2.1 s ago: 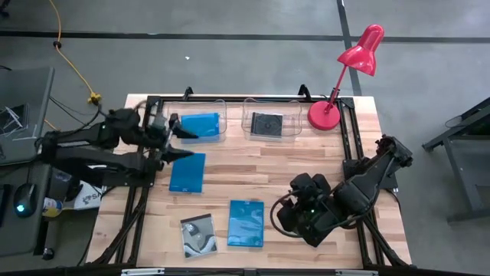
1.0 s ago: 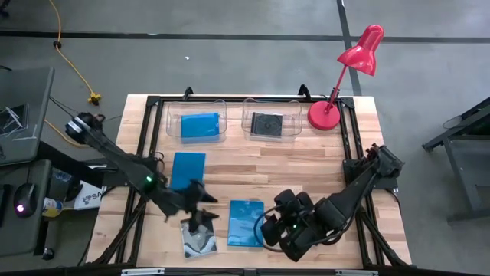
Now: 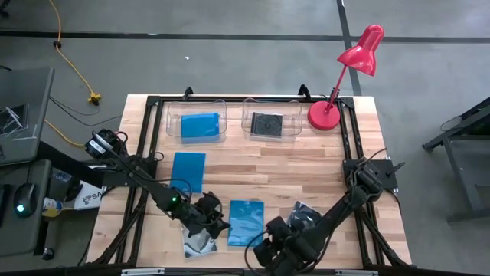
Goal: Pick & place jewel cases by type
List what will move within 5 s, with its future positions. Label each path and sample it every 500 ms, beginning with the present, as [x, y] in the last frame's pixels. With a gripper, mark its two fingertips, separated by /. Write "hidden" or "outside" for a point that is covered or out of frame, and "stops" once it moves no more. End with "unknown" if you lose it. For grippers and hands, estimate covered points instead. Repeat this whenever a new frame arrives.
robot's left gripper: [223, 217]/[230, 226] [222, 219]/[228, 230] [223, 216]/[229, 227] [228, 207]/[235, 216] [229, 212]/[236, 221] [237, 212]/[243, 221] [245, 220]/[248, 228] [243, 220]/[246, 229] [242, 222]/[243, 227] [240, 226]/[240, 228] [242, 229]/[242, 230]
robot's right gripper: [266, 239]/[275, 233] [260, 235]/[270, 231] [259, 239]/[269, 236] [259, 240]/[269, 237] [257, 243]/[267, 241] [247, 246]/[256, 242] [246, 245]/[255, 242] [246, 245]/[255, 241] [248, 248]/[257, 243] [255, 258]/[264, 252] [267, 247]/[274, 239]

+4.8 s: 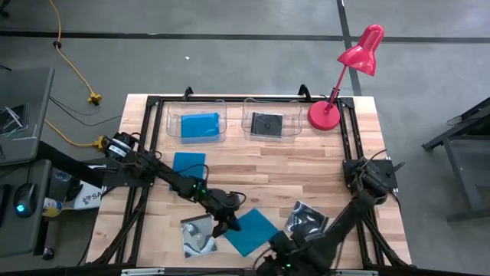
blue jewel case: [250, 232] [250, 232] [253, 234] [253, 235] [254, 236] [254, 236] [255, 236] [257, 236] [259, 237] [259, 240] [259, 243]
robot's left gripper: [240, 230]/[239, 231] [242, 230]/[241, 231] [247, 231]/[246, 233] [246, 232]/[245, 233] [248, 231]/[247, 233] [249, 231]/[248, 233] [249, 231]/[248, 233] [250, 232]/[248, 233] [253, 228]/[247, 236] [264, 200]/[255, 212] [239, 151]/[229, 167]
robot's right gripper: [264, 256]/[272, 248] [272, 234]/[279, 225] [274, 229]/[281, 221] [267, 240]/[274, 230] [267, 239]/[273, 232] [269, 236]/[270, 234] [270, 236]/[271, 235] [272, 240]/[273, 239] [274, 242]/[275, 241] [277, 247]/[277, 246] [277, 246]/[277, 245]

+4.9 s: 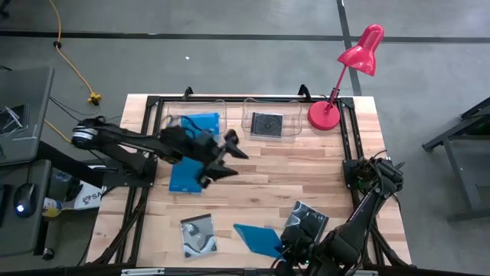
blue jewel case: [260, 241] [253, 252] [245, 262] [253, 274] hidden hidden [241, 192] [230, 169] [198, 194] [191, 173] [191, 140]
robot's left gripper: [249, 159]/[239, 174] [197, 133]/[186, 152] [170, 127]/[160, 146] [183, 134]/[174, 153] [191, 136]/[183, 154] [192, 132]/[185, 150] [192, 127]/[187, 145] [181, 114]/[179, 133] [147, 105]/[147, 125] [145, 110]/[142, 130] [122, 103]/[119, 124]
robot's right gripper: [277, 246]/[277, 245] [268, 243]/[269, 242] [265, 251]/[265, 249] [283, 274]/[282, 272] outside [279, 266]/[278, 263] [265, 202]/[266, 200] [254, 185]/[255, 183] [226, 200]/[227, 198] [216, 176]/[216, 175] [208, 145]/[208, 143]

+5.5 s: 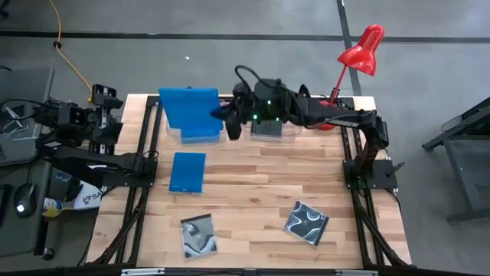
blue jewel case: [191, 108] [192, 100] [193, 96] [195, 103] [197, 108] [198, 118] [199, 120] stops
robot's left gripper: [126, 104]/[125, 124] [135, 102]/[136, 121] [138, 103]/[139, 122] [141, 105]/[141, 124] [143, 107]/[143, 125] stops
robot's right gripper: [213, 112]/[213, 111] [216, 89]/[217, 89] [205, 100]/[206, 100] [207, 105]/[207, 105] [208, 108]/[209, 108] [208, 118]/[208, 118] [206, 120]/[206, 120] [208, 122]/[209, 122] [206, 120]/[208, 121] [203, 120]/[206, 120] [201, 121]/[207, 121]

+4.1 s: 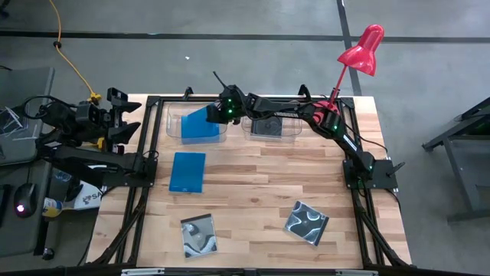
robot's left gripper: [144, 106]/[143, 124] [145, 106]/[143, 124] [146, 107]/[144, 125] [145, 107]/[144, 125] [146, 107]/[144, 125] [146, 109]/[144, 127] [146, 109]/[144, 127] [149, 112]/[147, 129] [148, 117]/[145, 136] [150, 121]/[145, 140] [157, 132]/[150, 150]
robot's right gripper: [206, 120]/[208, 121] [203, 120]/[206, 120] [201, 121]/[207, 121] [202, 121]/[208, 121] [204, 117]/[209, 116] [205, 114]/[210, 114] [205, 104]/[208, 103] [213, 103]/[211, 99] [249, 103]/[251, 91] [271, 126]/[278, 116] [284, 193]/[292, 184]

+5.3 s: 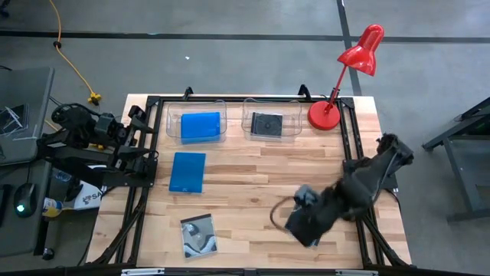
robot's left gripper: [159, 134]/[152, 151] [164, 136]/[157, 153] [167, 138]/[160, 154] [169, 140]/[162, 157] [167, 145]/[159, 161] [187, 146]/[179, 162] [226, 165]/[220, 178] [255, 198]/[252, 211] [267, 206]/[263, 220] [266, 210]/[261, 225] [265, 211]/[261, 226]
robot's right gripper: [302, 228]/[311, 217] [321, 250]/[334, 242] [317, 259]/[331, 255] [317, 256]/[332, 252] [318, 246]/[329, 243] [331, 250]/[332, 250] [355, 263]/[355, 263] [341, 260]/[341, 260] [332, 253]/[332, 253] [335, 255]/[335, 255] [348, 261]/[348, 261]

